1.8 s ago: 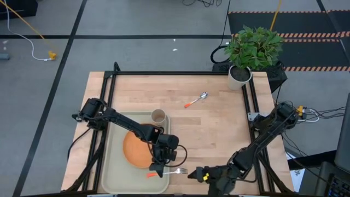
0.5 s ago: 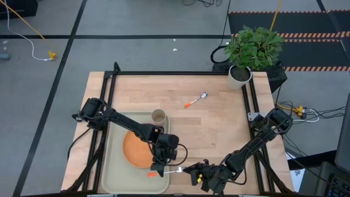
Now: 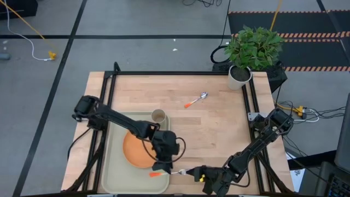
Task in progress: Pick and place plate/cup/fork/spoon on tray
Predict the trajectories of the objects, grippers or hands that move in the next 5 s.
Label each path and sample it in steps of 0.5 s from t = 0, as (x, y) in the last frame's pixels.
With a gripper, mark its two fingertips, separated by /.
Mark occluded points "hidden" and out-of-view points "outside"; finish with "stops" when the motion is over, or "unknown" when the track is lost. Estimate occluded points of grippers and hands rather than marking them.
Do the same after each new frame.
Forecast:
orange-handled fork: (170, 173) (173, 164) (172, 165) (172, 165) (172, 165) (169, 167) (159, 170) (149, 174) (144, 174) (145, 169) (145, 168)
robot's left gripper: (173, 168)/(170, 173) (174, 157)/(173, 165) (177, 159)/(176, 168) (177, 161)/(176, 167) (176, 164)/(176, 165) (174, 168)/(174, 168) (161, 181)/(160, 181) (145, 179)/(145, 179) (146, 175)/(146, 175) (149, 169)/(148, 171) (151, 174)/(151, 176)
robot's right gripper: (186, 171)/(186, 171) (189, 169)/(189, 169) (188, 171)/(188, 171) (187, 169)/(187, 169) (187, 169)/(187, 169) (187, 173)/(186, 172) (189, 184)/(188, 178) (191, 187)/(189, 180) (194, 193)/(192, 186) stops

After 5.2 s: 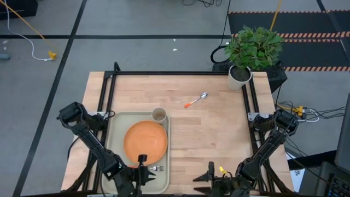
orange-handled spoon: (196, 100) (196, 100) (196, 100) (196, 100) (196, 100) (196, 100) (195, 106) (198, 122) (200, 135) (199, 139) (197, 140)
robot's left gripper: (156, 176)/(156, 178) (176, 152)/(176, 155) (178, 149)/(178, 151) (179, 145)/(179, 147) (181, 139)/(181, 142) (181, 139)/(182, 142) (182, 139)/(183, 141) (183, 137)/(184, 139) (190, 140)/(190, 142) (195, 139)/(195, 143) (197, 138)/(198, 145)
robot's right gripper: (193, 189)/(193, 182) (199, 160)/(200, 153) (198, 125)/(198, 119) (197, 105)/(197, 100) (197, 101)/(196, 96) (198, 99)/(198, 97) (199, 107)/(199, 107) (201, 122)/(201, 122) (203, 137)/(203, 137) (200, 140)/(200, 140) (198, 140)/(198, 140)

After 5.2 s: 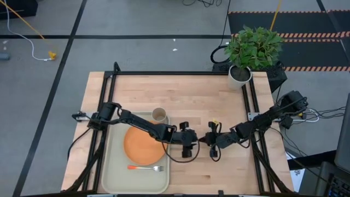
orange-handled spoon: (196, 140) (196, 140) (195, 140) (179, 164) (159, 183) (145, 183) (146, 179) stops
robot's left gripper: (195, 137)/(196, 144) (196, 138)/(196, 142) (196, 141)/(196, 141) (184, 157)/(184, 157) (158, 184)/(158, 185) (145, 182)/(145, 182) (146, 179)/(146, 180) (147, 177)/(147, 183) (159, 161)/(159, 162) (166, 149)/(166, 149) (154, 139)/(154, 140)
robot's right gripper: (198, 140)/(198, 140) (197, 140)/(197, 140) (197, 141)/(197, 140) (199, 143)/(198, 136) (202, 151)/(201, 144) (204, 161)/(203, 153) (205, 162)/(203, 154) (205, 162)/(203, 154) (206, 158)/(205, 154) (208, 147)/(208, 147) (215, 139)/(215, 139)

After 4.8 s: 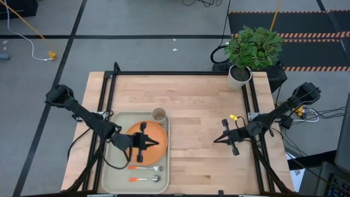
robot's left gripper: (159, 144)/(159, 144) (149, 136)/(149, 136) (144, 133)/(144, 133) (145, 131)/(145, 131) (147, 130)/(147, 130) (146, 129)/(145, 129) (145, 128)/(145, 128) (145, 127)/(145, 127) (144, 129)/(144, 129) (140, 128)/(140, 128) (138, 127)/(137, 127)
robot's right gripper: (213, 142)/(213, 142) (215, 135)/(215, 135) (213, 125)/(213, 125) (214, 122)/(214, 122) (215, 123)/(215, 123) (216, 123)/(216, 123) (218, 121)/(218, 121) stops

